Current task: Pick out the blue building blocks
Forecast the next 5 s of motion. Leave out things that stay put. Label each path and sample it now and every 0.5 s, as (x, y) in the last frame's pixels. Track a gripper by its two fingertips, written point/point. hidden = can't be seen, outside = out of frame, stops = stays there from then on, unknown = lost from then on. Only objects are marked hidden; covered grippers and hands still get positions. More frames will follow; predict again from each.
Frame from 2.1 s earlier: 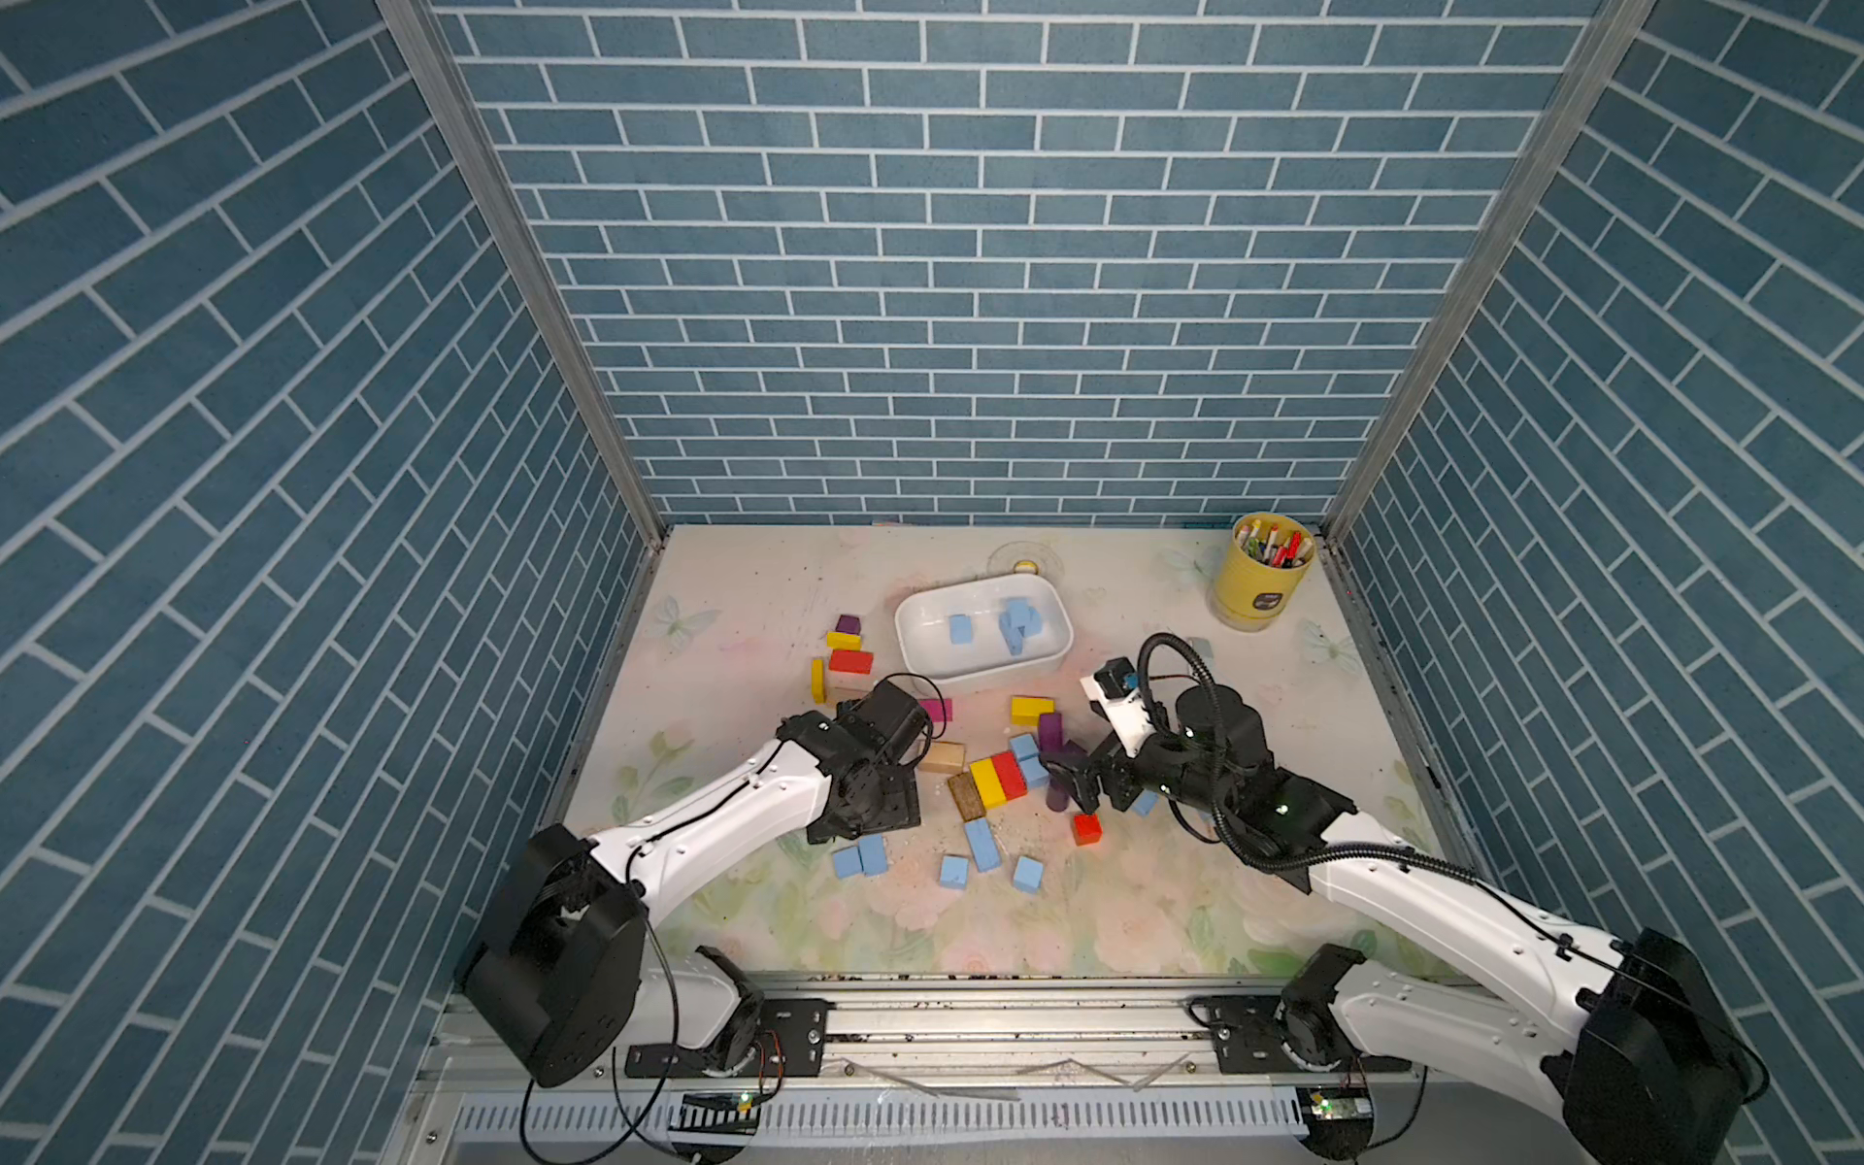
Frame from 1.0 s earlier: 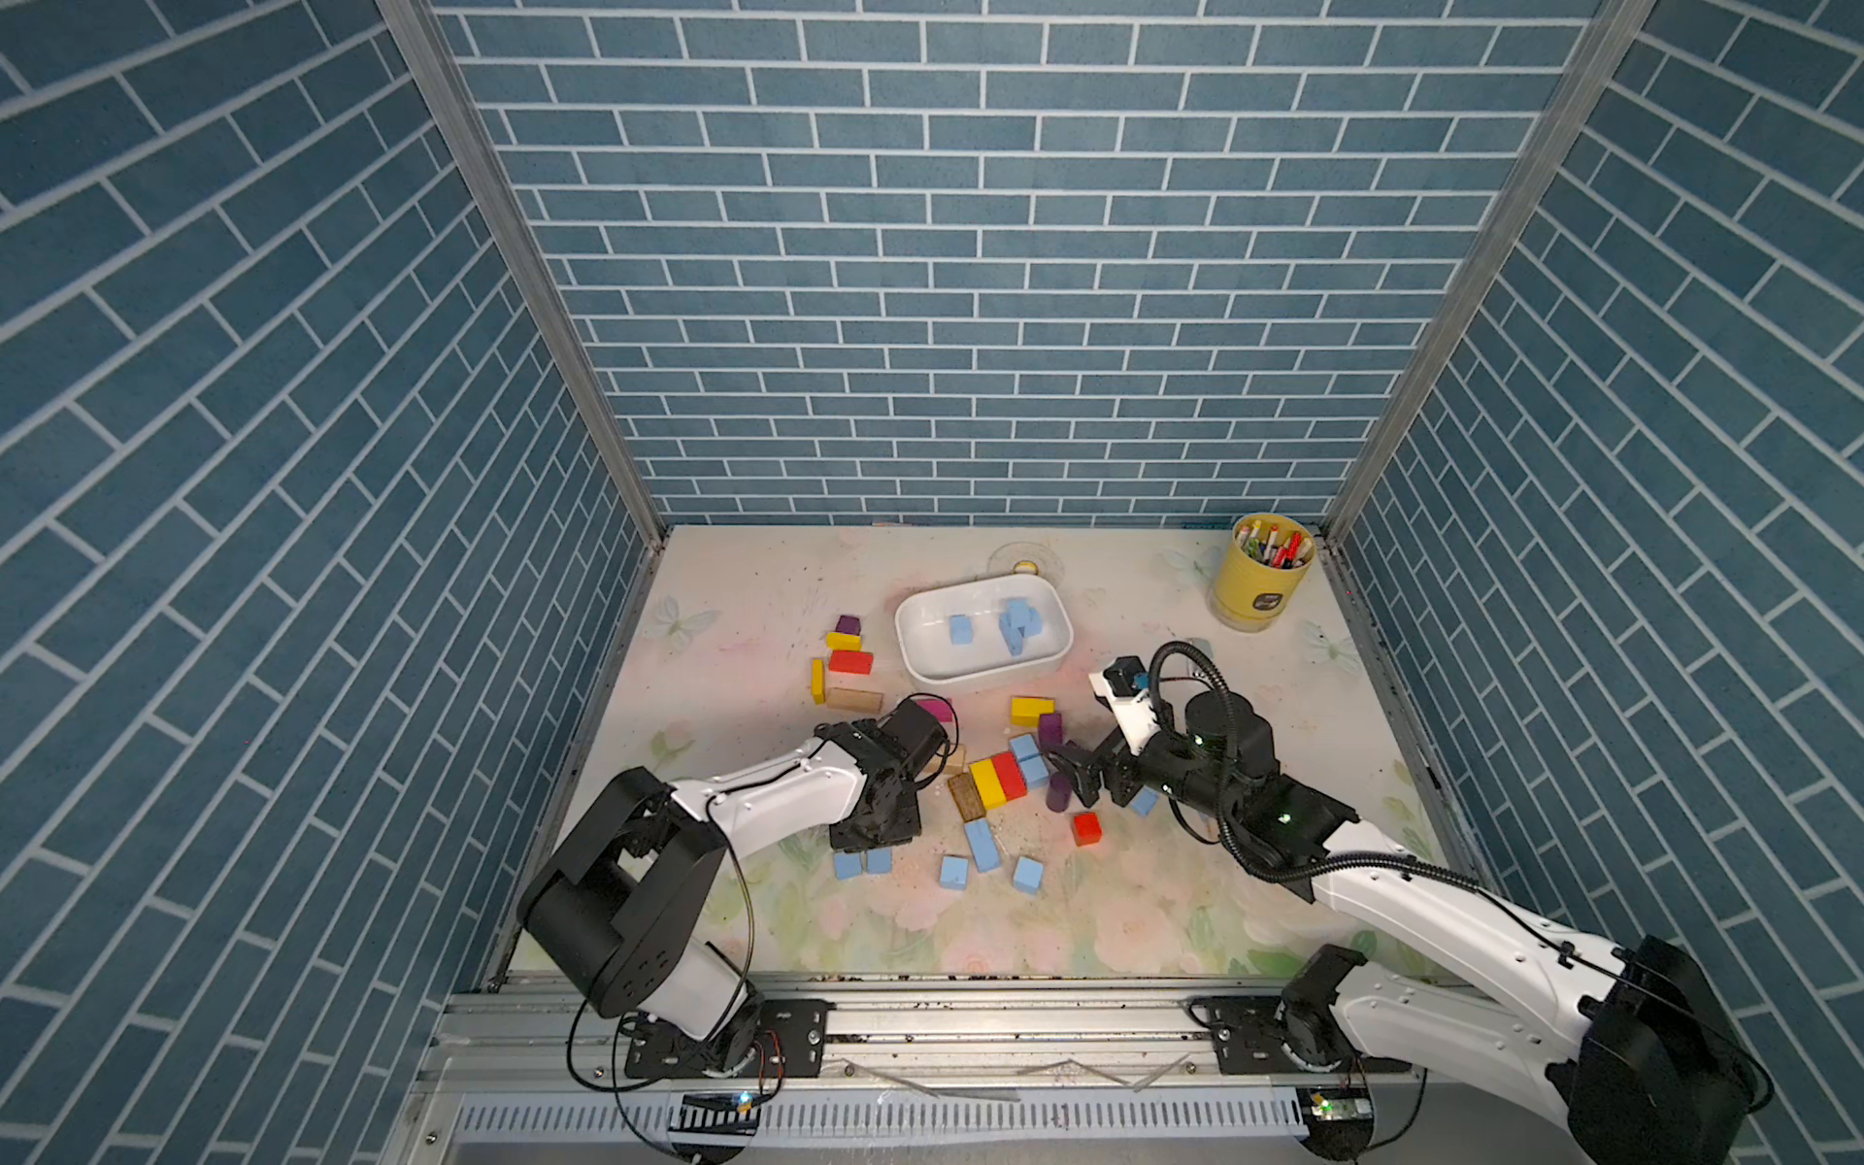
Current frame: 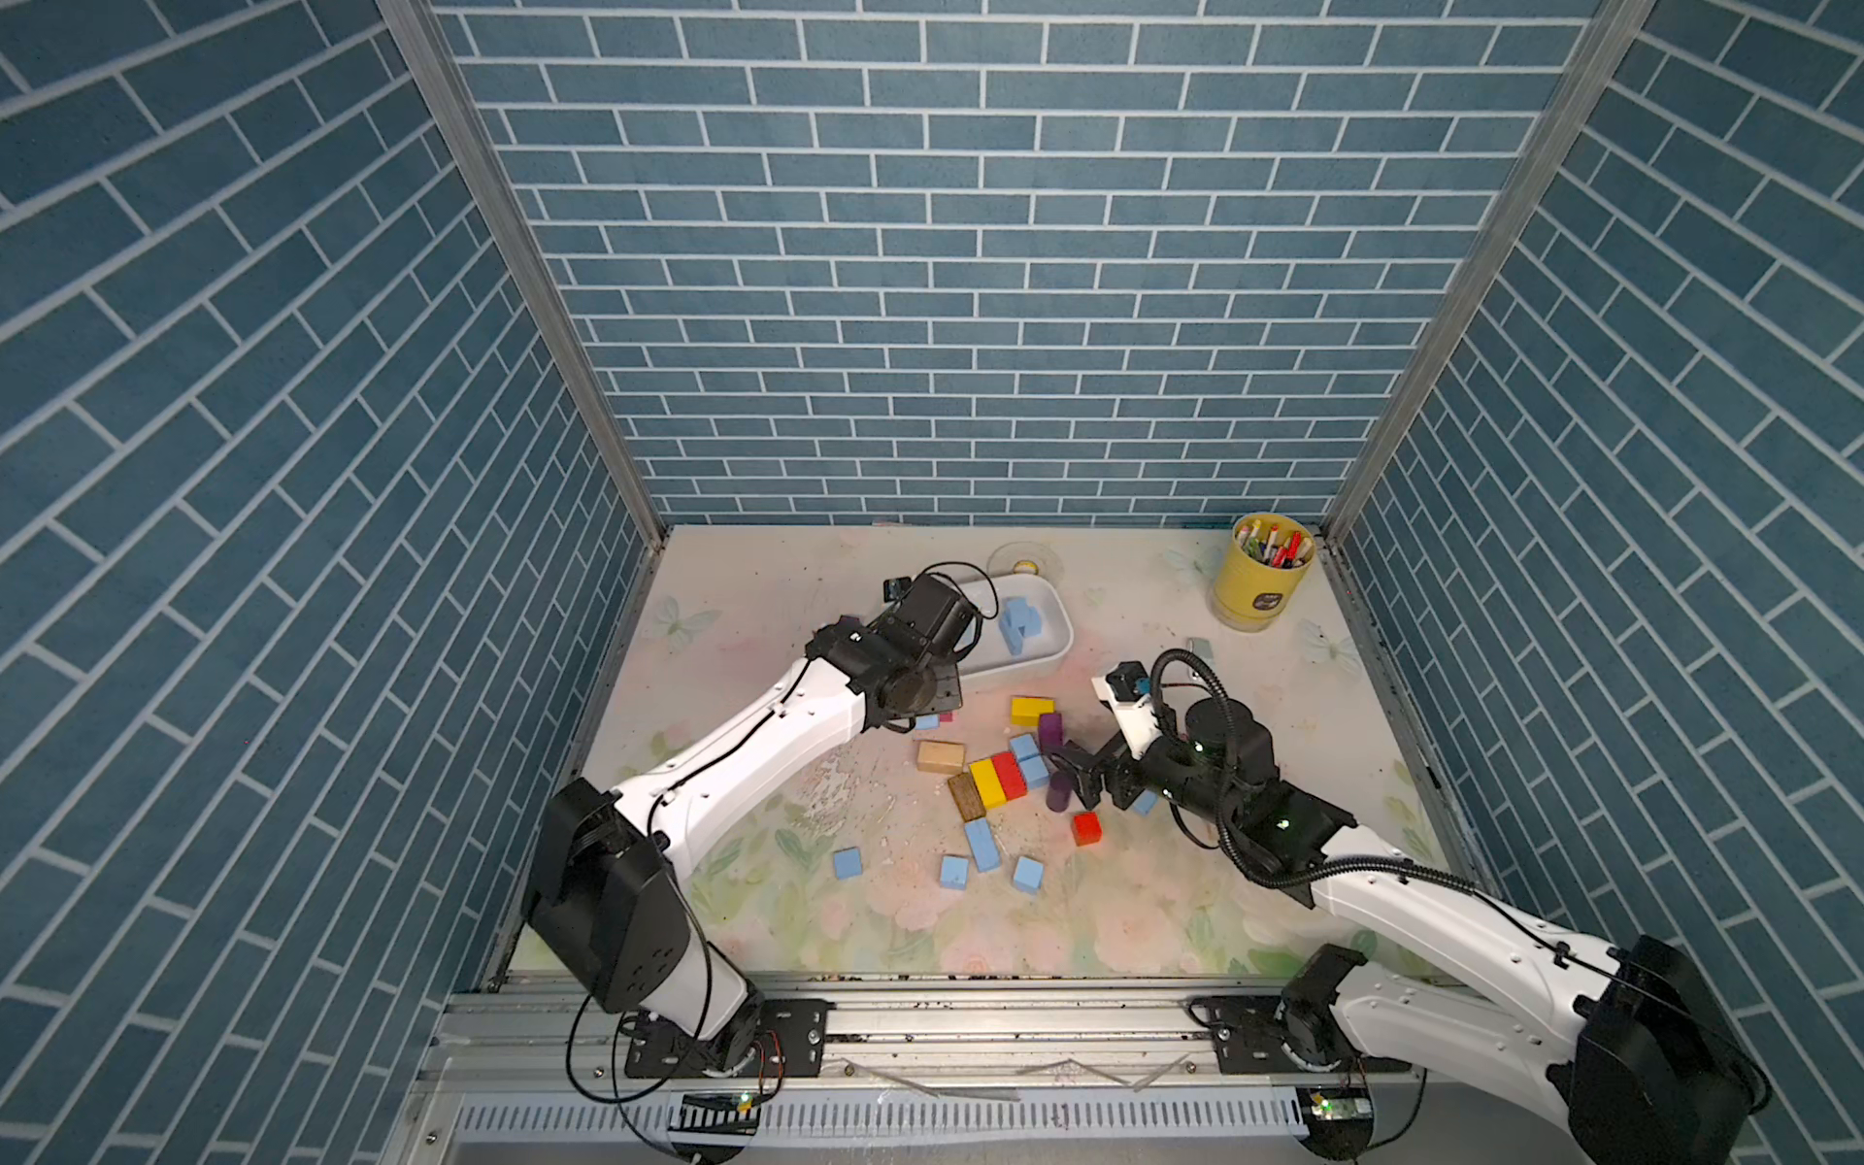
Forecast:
light blue rectangular block: (926, 714) (943, 664) (941, 645) (938, 649) (938, 649) (938, 649) hidden hidden hidden hidden hidden
robot's left gripper: (911, 691)/(934, 687) (939, 628)/(961, 625) (925, 633)/(945, 631) (924, 635)/(946, 632) (920, 630)/(960, 624) (895, 610)/(961, 597) (908, 686)/(982, 678) (907, 699)/(981, 688) (904, 711)/(978, 700) stops
robot's right gripper: (1046, 749)/(1097, 701) (1048, 748)/(1101, 699) (1048, 747)/(1101, 698) (1048, 748)/(1100, 698) (1048, 749)/(1099, 699) (1047, 750)/(1099, 700) (1053, 744)/(1108, 697) (1069, 774)/(1127, 734) (1054, 783)/(1094, 753) (1040, 774)/(1073, 750) (1038, 778)/(1074, 752)

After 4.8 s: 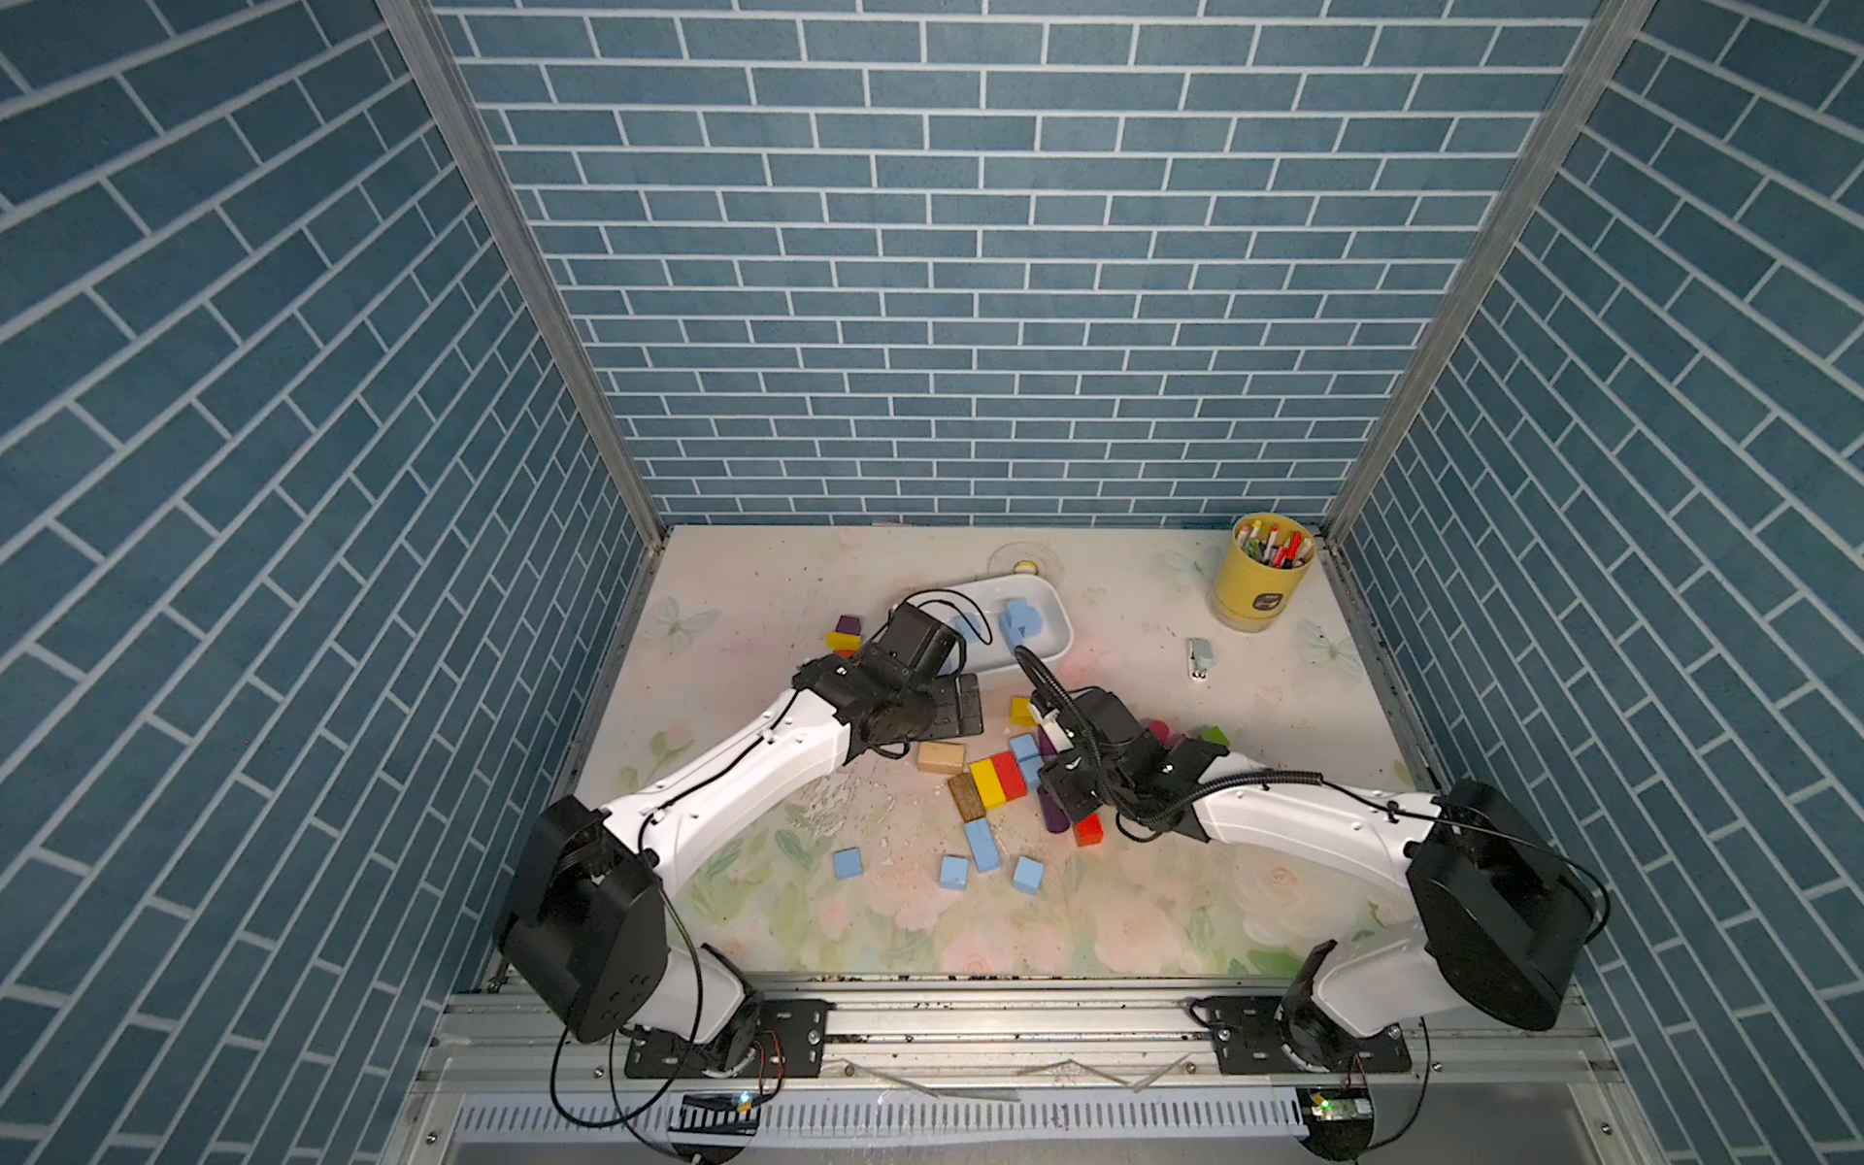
robot's left gripper: (901, 718)/(974, 708) (901, 718)/(974, 708) (944, 727)/(1015, 717) (994, 739)/(1045, 729) (1011, 744)/(1045, 738) (1013, 742)/(1035, 739) (1007, 710)/(1030, 709) (971, 625)/(994, 623) (939, 619)/(960, 616) (925, 628)/(945, 625) (925, 624)/(956, 617)
robot's right gripper: (1040, 779)/(1072, 756) (1036, 788)/(1076, 760) (1053, 782)/(1107, 747) (1078, 789)/(1133, 752) stops

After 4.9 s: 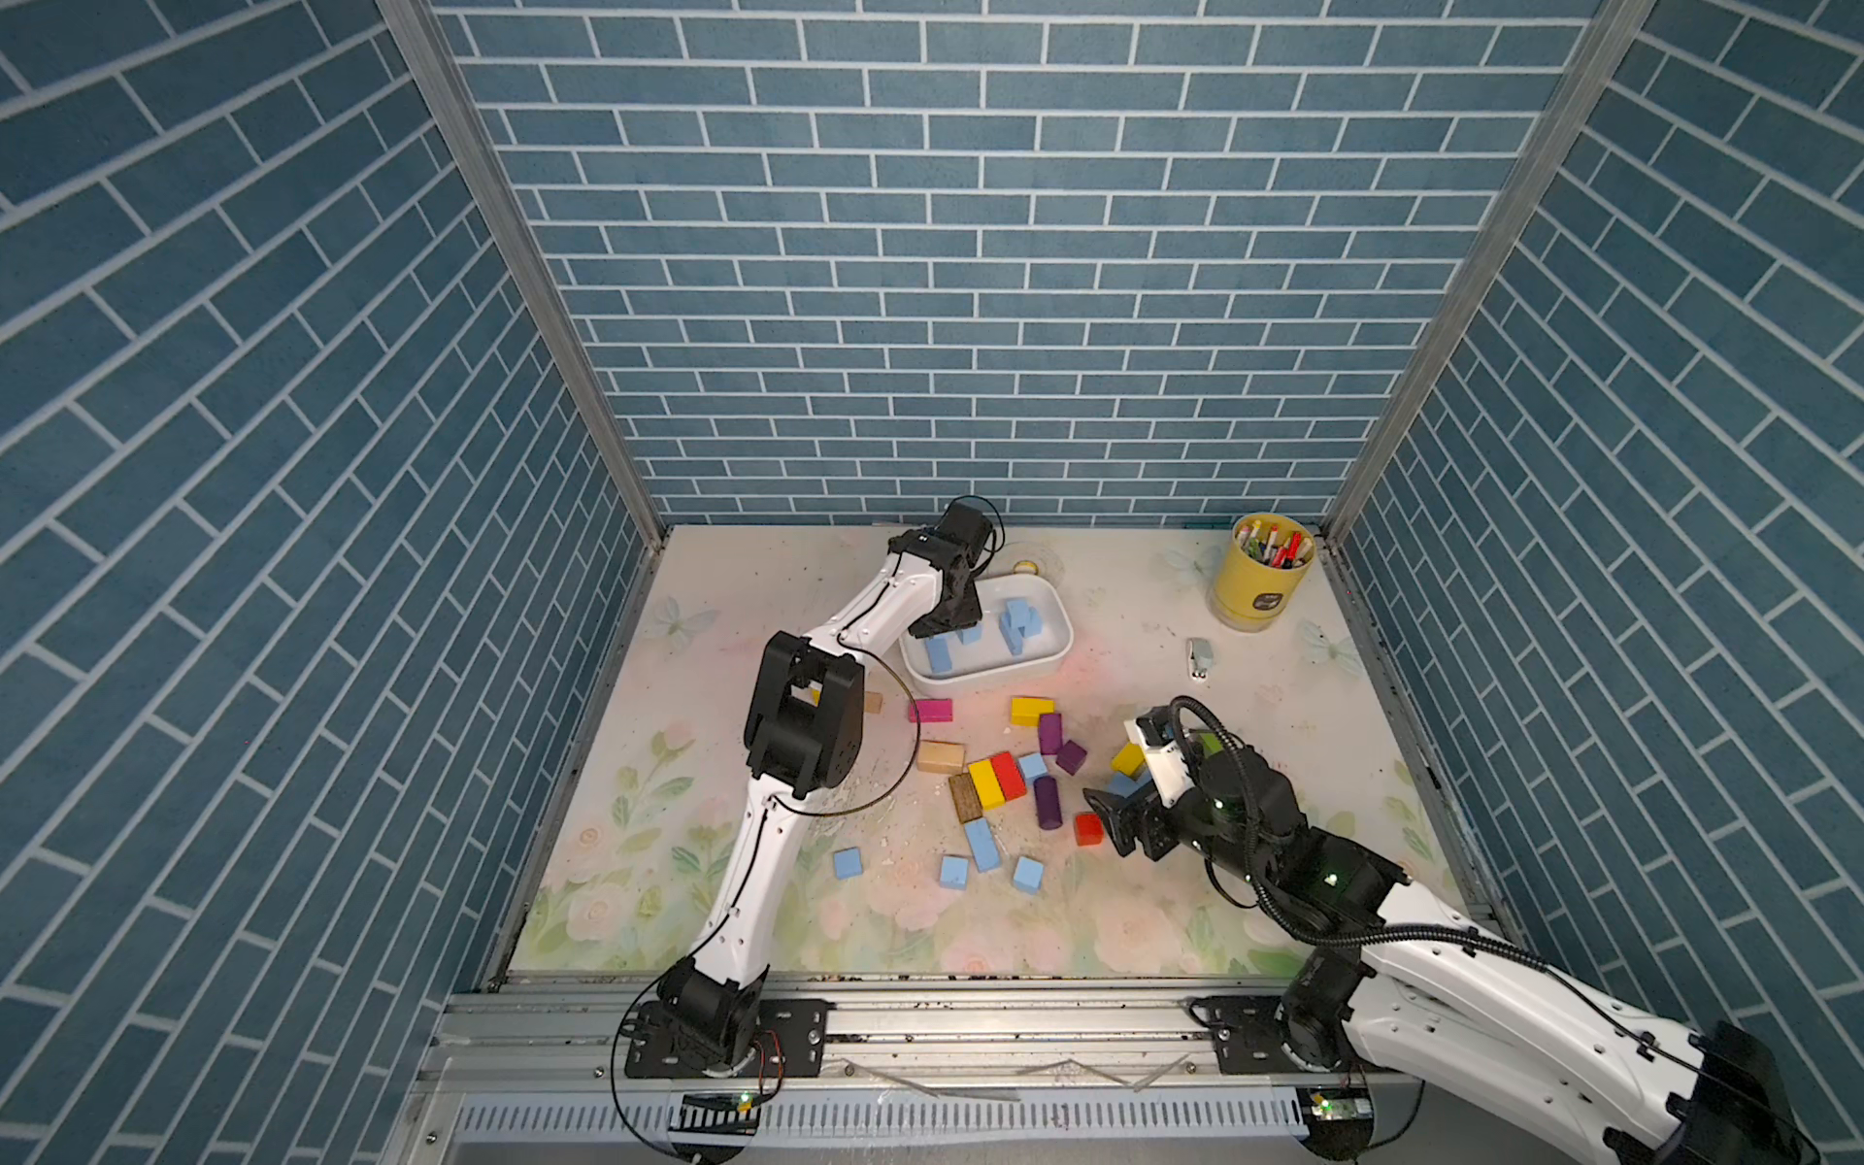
robot's left gripper: (926, 624)/(955, 618) (917, 618)/(964, 608) (918, 632)/(978, 617) (965, 689)/(1038, 678) (1001, 729)/(1064, 719) (1008, 760)/(1058, 753) (1013, 773)/(1054, 766) (1023, 772)/(1046, 769) (1020, 754)/(1043, 752) (987, 663)/(1011, 660) (971, 609)/(993, 606)

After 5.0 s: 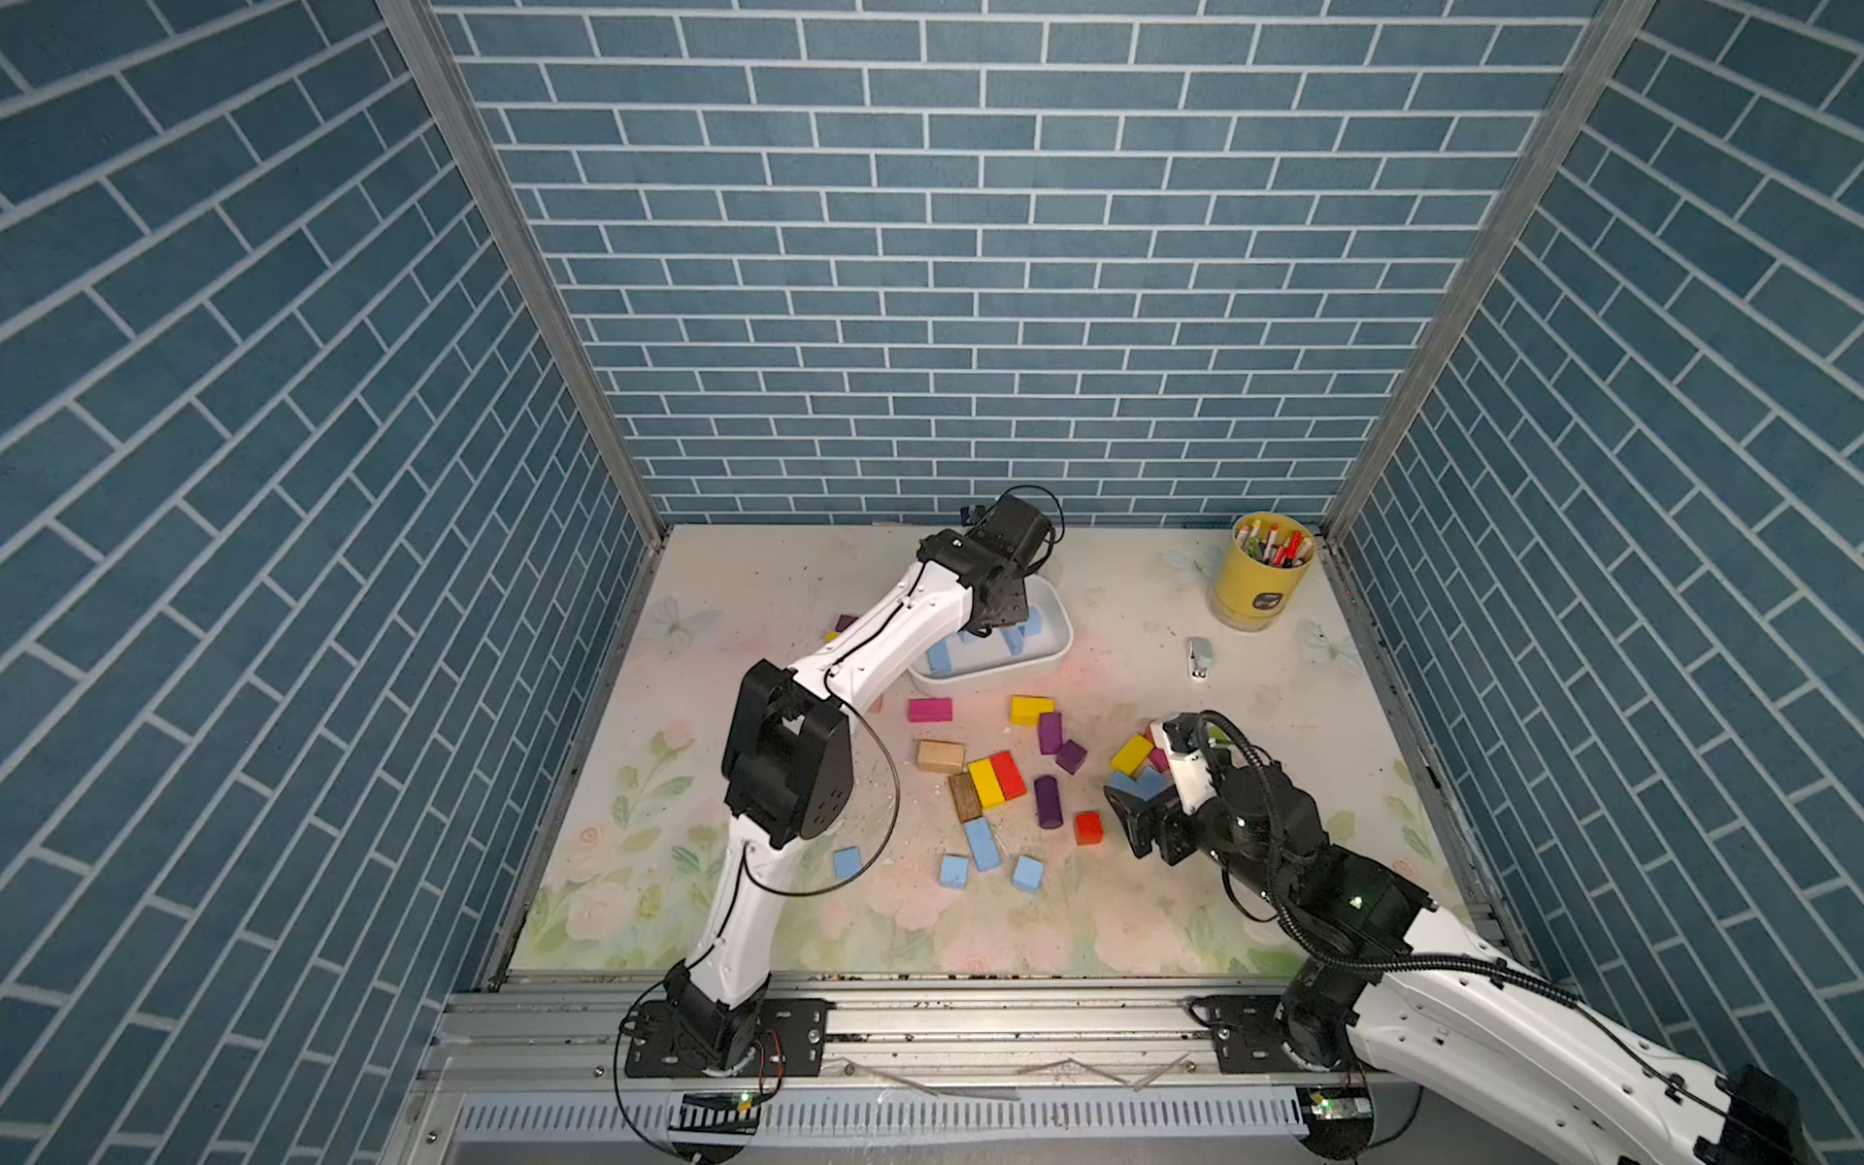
robot's left gripper: (971, 608)/(993, 605) (971, 614)/(990, 610) (975, 617)/(1011, 607) (996, 609)/(1034, 598) (1029, 600)/(1049, 594) (1039, 595)/(1056, 590) (1011, 587)/(1028, 582) (1000, 594)/(1023, 588) (969, 584)/(1024, 579) (952, 659)/(1024, 667) (918, 748)/(992, 757)

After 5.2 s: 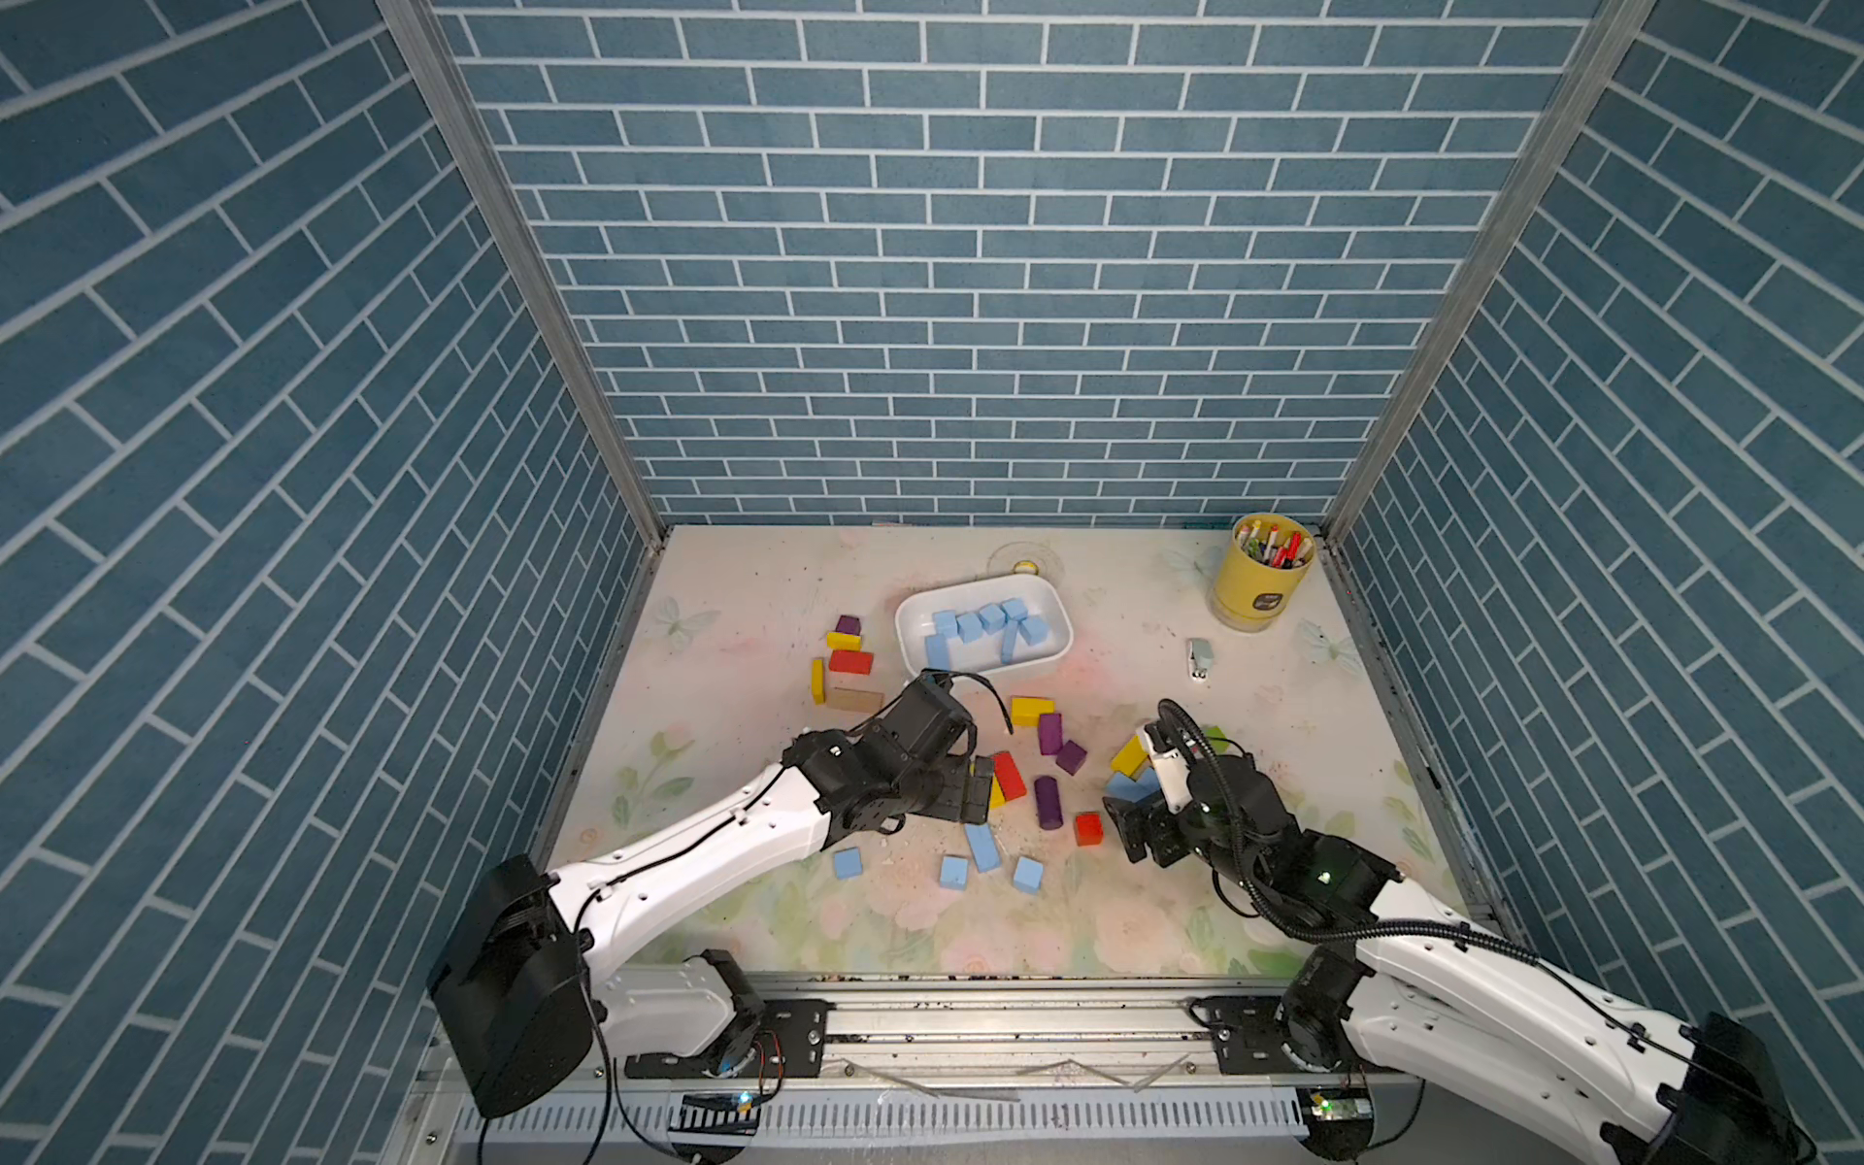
robot's left gripper: (914, 774)/(989, 787) (914, 826)/(981, 846) (928, 855)/(973, 873) (944, 868)/(967, 878) (947, 850)/(971, 859) (970, 764)/(995, 772) (957, 674)/(982, 677) (977, 646)/(999, 647) (1006, 647)/(1027, 648) (1011, 646)/(1042, 648) (998, 629)/(1046, 632)

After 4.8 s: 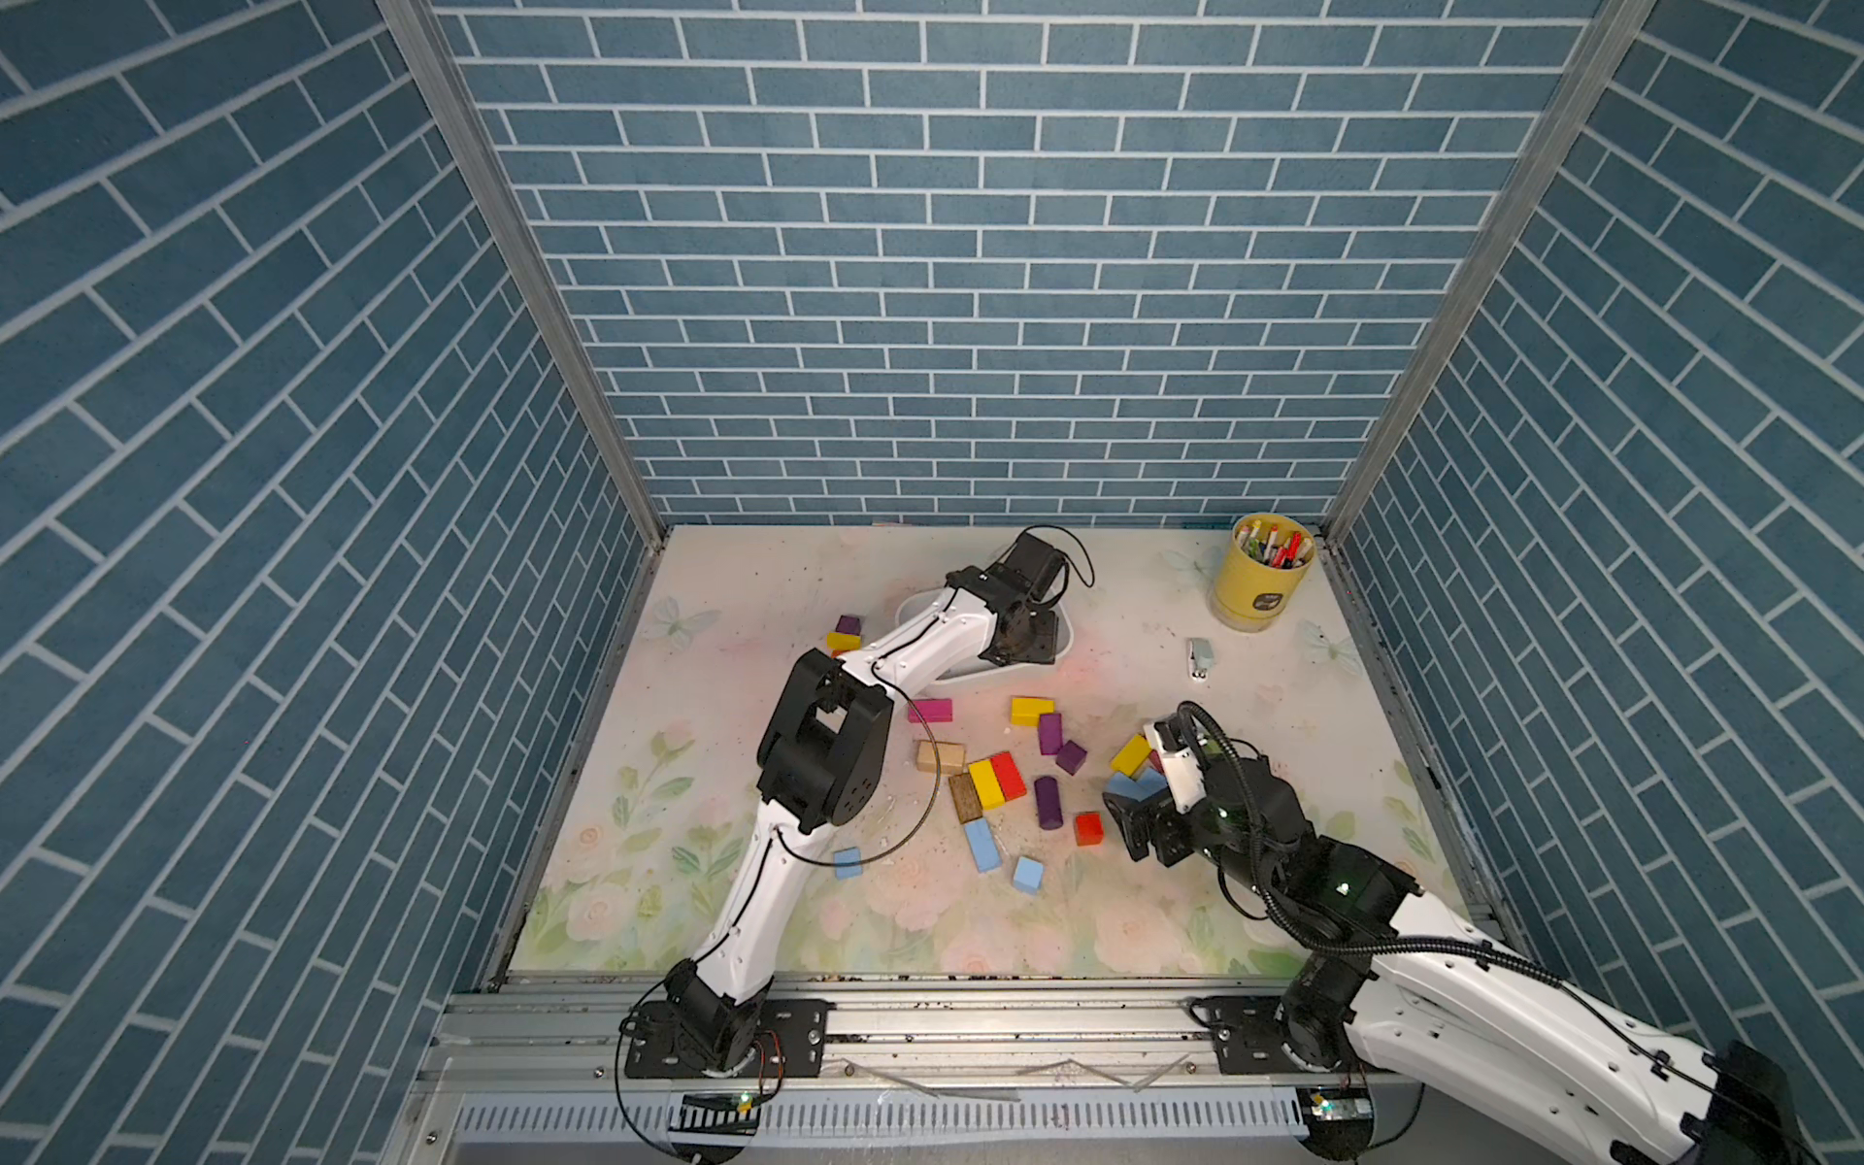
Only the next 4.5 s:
light blue cube: (1028, 874) (1028, 874) (1028, 874) (1028, 874) (1028, 874) (1028, 874) (1023, 864) (1017, 849) (1007, 773) (998, 689)
robot's left gripper: (1007, 643)/(1046, 646) (973, 616)/(1027, 621) (921, 668)/(993, 678) (904, 700)/(975, 720) (895, 738)/(958, 783) (901, 748)/(956, 806) (894, 747)/(951, 805) (882, 740)/(941, 799) (875, 736)/(935, 795) (868, 733)/(930, 793)
robot's right gripper: (1106, 796)/(1169, 764) (1104, 799)/(1166, 767) (1073, 821)/(1127, 783) (1048, 836)/(1090, 778) (1042, 895)/(1060, 823) (1030, 907)/(1041, 848) (1017, 889)/(1022, 865) (1008, 866)/(1014, 842) (997, 788)/(1008, 767) (985, 682)/(1001, 667)

